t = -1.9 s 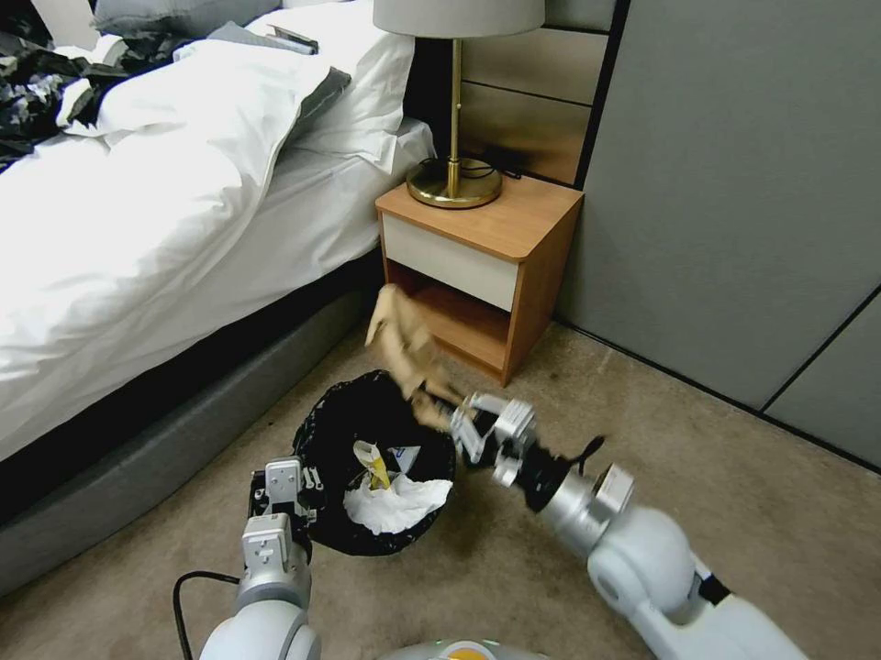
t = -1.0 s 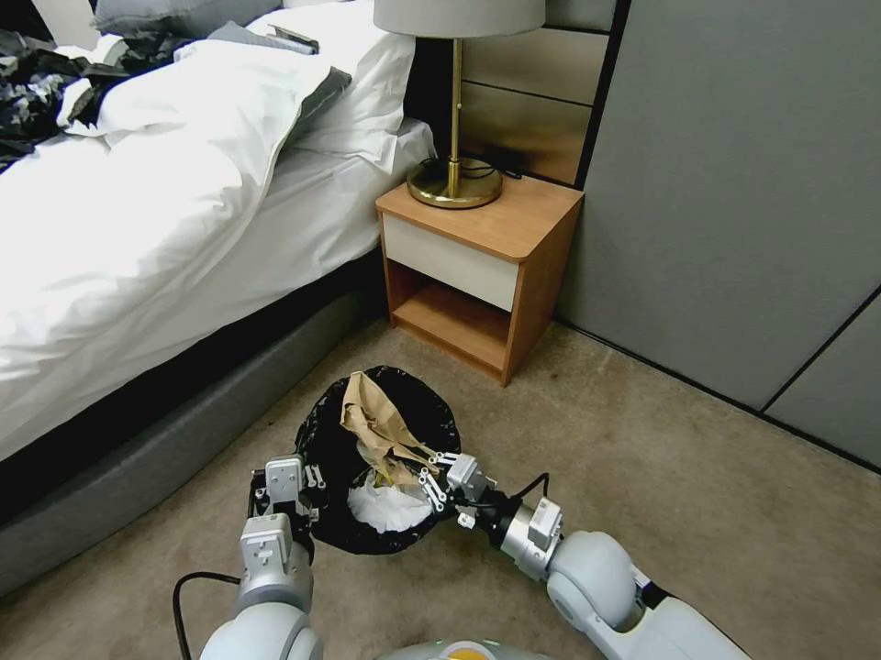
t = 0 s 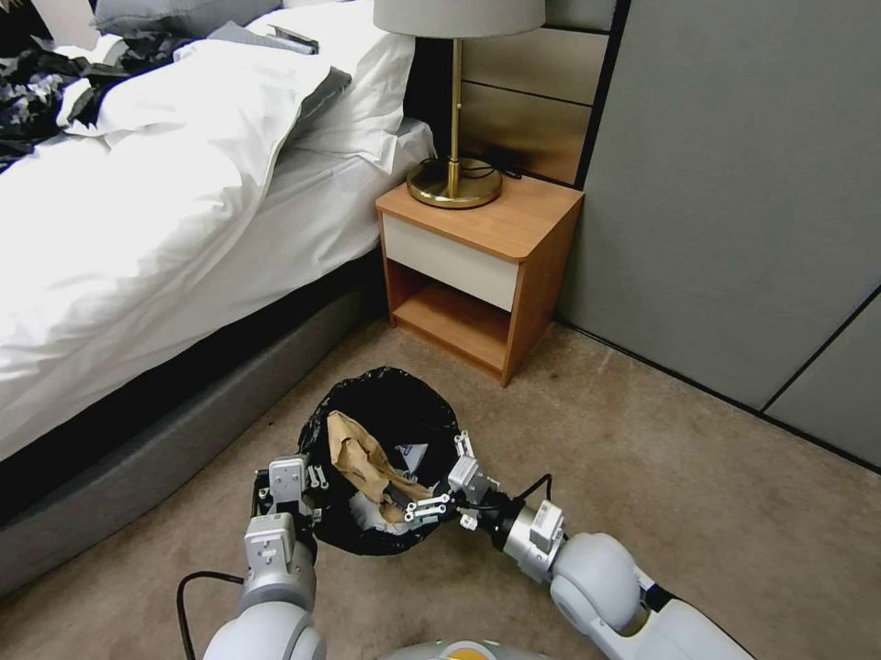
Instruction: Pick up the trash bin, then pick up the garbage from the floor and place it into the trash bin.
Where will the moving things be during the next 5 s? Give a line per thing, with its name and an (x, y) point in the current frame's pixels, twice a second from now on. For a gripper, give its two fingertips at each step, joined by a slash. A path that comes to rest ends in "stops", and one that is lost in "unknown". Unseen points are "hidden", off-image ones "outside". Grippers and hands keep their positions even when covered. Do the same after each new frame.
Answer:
trash bin with black liner: (380, 462) (381, 460) (381, 459) (389, 460) (398, 459) (399, 458) (382, 470) (376, 466) (371, 467) stops
crumpled brown paper bag: (372, 467) (388, 478) (404, 488) (396, 473) (393, 459) (408, 465) (398, 467) (396, 472) stops
robot's right gripper: (423, 426)/(381, 480) (445, 398)/(396, 446) (467, 423)/(414, 450) (450, 443)/(397, 459) (440, 401)/(388, 410) (465, 394)/(414, 402) (464, 394)/(409, 409) (485, 378)/(425, 395) (534, 324)/(461, 351) (572, 372)/(501, 392) (581, 382)/(511, 399)

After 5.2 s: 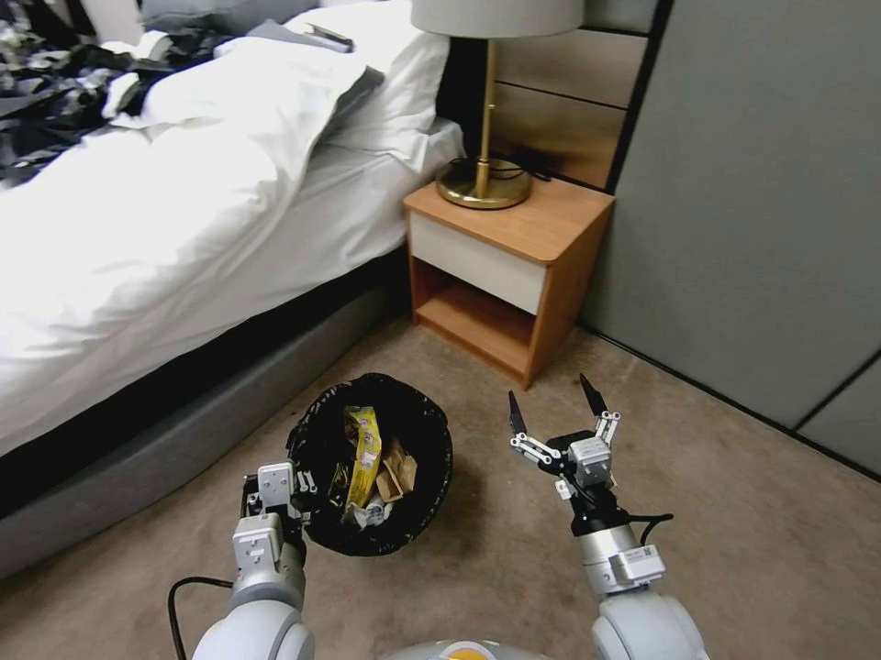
trash bin with black liner: (370, 465) (372, 466) (373, 466) (373, 465) (373, 463) (371, 456) (369, 452) (365, 447) (361, 443) (361, 447) (362, 452)
crumpled brown paper bag: (392, 470) (394, 474) (395, 475) (395, 474) (395, 472) (394, 466) (393, 462) (390, 456) (388, 452) (387, 455) (387, 460)
crushed red and white paper cup: hidden hidden hidden hidden (342, 577) (401, 553) (457, 542) (496, 544) (511, 546) stops
robot's left gripper: (296, 451)/(296, 451) (297, 452)/(297, 452) (298, 453)/(298, 453) (298, 453)/(298, 453) (298, 450)/(298, 450) (294, 444)/(294, 444) (293, 438)/(293, 438) (289, 436)/(289, 436) (283, 433)/(284, 433) (283, 436)/(283, 436) (286, 441)/(286, 441)
robot's right gripper: (581, 378)/(512, 395) (586, 371)/(516, 386) (586, 367)/(516, 382) (583, 367)/(514, 383) (583, 362)/(513, 378) (577, 364)/(507, 381) (559, 375)/(491, 394) (553, 378)/(487, 398) (551, 388)/(490, 412) (527, 445)/(481, 478) (535, 482)/(503, 526)

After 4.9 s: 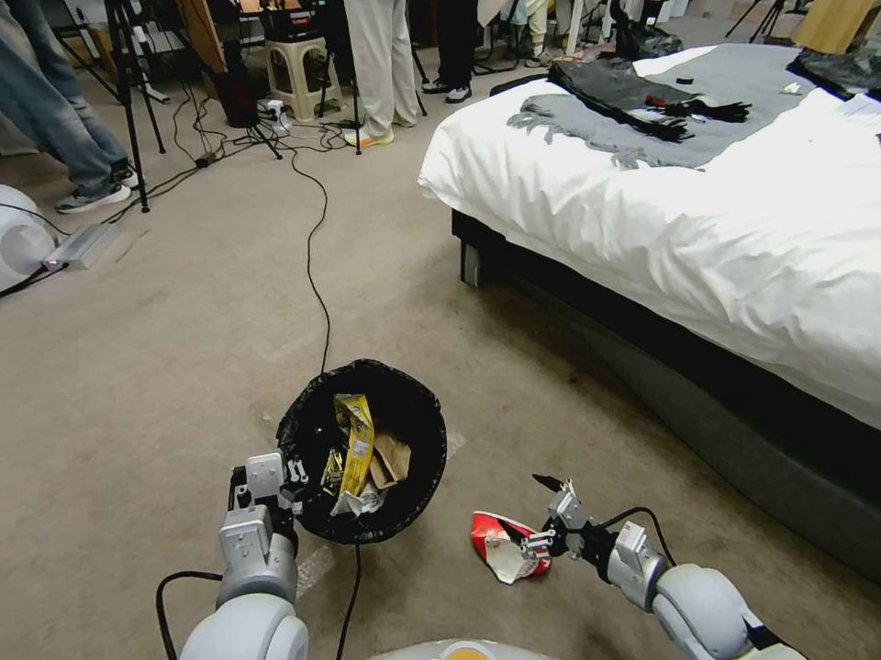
trash bin with black liner: (362, 451) (363, 454) (363, 454) (363, 453) (363, 451) (365, 451) (366, 453) (369, 460) (377, 464) (383, 464) (386, 462)
crumpled brown paper bag: (387, 459) (387, 462) (387, 462) (387, 461) (388, 458) (390, 458) (391, 463) (392, 470) (398, 474) (405, 472) (407, 470)
crushed red and white paper cup: (511, 546) (511, 546) (511, 546) (510, 545) (509, 545) (514, 539) (509, 515) (495, 397) (446, 347) (396, 410) (382, 458)
robot's left gripper: (286, 440)/(286, 440) (286, 442)/(286, 442) (287, 442)/(287, 442) (286, 441)/(286, 441) (286, 438)/(286, 438) (289, 438)/(289, 438) (290, 440)/(290, 440) (294, 447)/(294, 447) (302, 450)/(303, 450) (310, 447)/(310, 447) (311, 447)/(311, 447)
robot's right gripper: (534, 476)/(500, 519) (538, 500)/(510, 544) (531, 507)/(504, 551) (530, 514)/(503, 555) (521, 523)/(506, 545) (514, 535)/(514, 535) (511, 518)/(511, 518) (500, 406)/(500, 406) (466, 340)/(465, 341) (390, 433)/(390, 433) (378, 461)/(378, 461)

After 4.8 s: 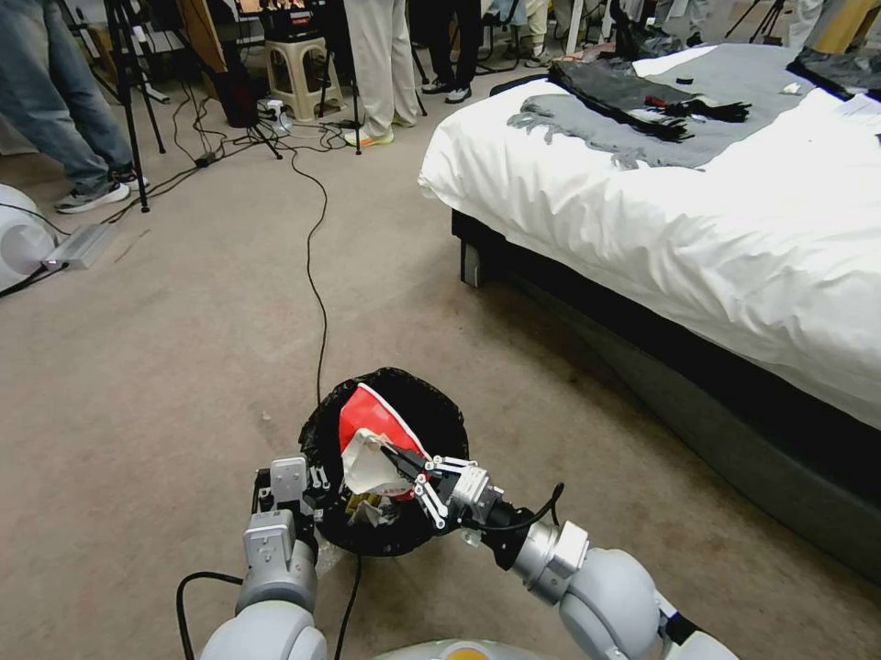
trash bin with black liner: (384, 462) (388, 462) (386, 462) (380, 463) (371, 458) (365, 450) (364, 447) (363, 446) (363, 445) (367, 446) (374, 450)
crumpled brown paper bag: (406, 470) (409, 469) (407, 467) (401, 469) (393, 462) (388, 451) (388, 446) (387, 442) (386, 442) (389, 448) (400, 456)
crushed red and white paper cup: (383, 443) (381, 480) (370, 487) (361, 490) (351, 485) (344, 478) (342, 475) (341, 473) (341, 472) (345, 474) (357, 480)
robot's left gripper: (308, 446)/(309, 446) (311, 447)/(311, 447) (310, 445)/(310, 445) (310, 449)/(310, 449) (292, 443)/(293, 443) (286, 439)/(287, 439) (286, 436)/(286, 436) (284, 435)/(285, 435) (284, 433)/(285, 433) (289, 435)/(289, 435) (303, 446)/(304, 446)
robot's right gripper: (385, 451)/(385, 452) (385, 460)/(379, 468) (409, 440)/(377, 482) (441, 400)/(390, 461) (561, 344)/(488, 373) (573, 370)/(504, 392) (572, 370)/(503, 392) (563, 373)/(495, 395) stops

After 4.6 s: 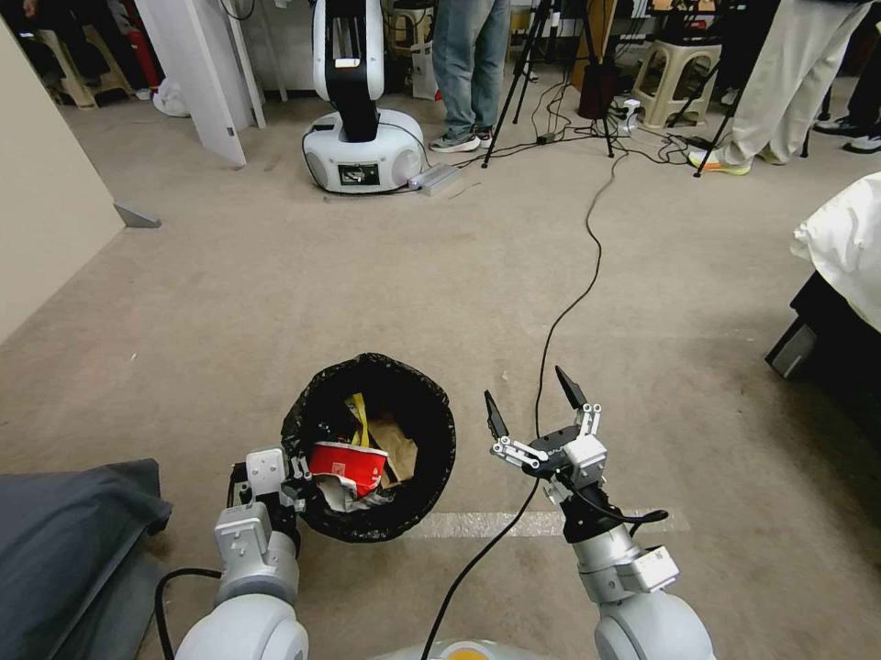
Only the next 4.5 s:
trash bin with black liner: (369, 447) (376, 451) (383, 454) stops
crumpled brown paper bag: (391, 450) (402, 457) (413, 464) (420, 471) stops
crushed red and white paper cup: (347, 474) (360, 482) (373, 489) stops
robot's left gripper: (290, 436)/(291, 436) (312, 450)/(312, 450) (326, 463)/(326, 463) (322, 455)/(322, 455) (322, 450)/(341, 443) (311, 443)/(354, 426) (298, 434)/(355, 416) (250, 413)/(325, 404) (249, 452)/(324, 442) unknown
robot's right gripper: (557, 371)/(489, 395) (561, 370)/(493, 394) (549, 369)/(481, 396) (540, 373)/(473, 402) (533, 382)/(467, 412) (526, 389)/(461, 422) (535, 382)/(467, 411) (559, 369)/(489, 388) (574, 376)/(504, 387) unknown

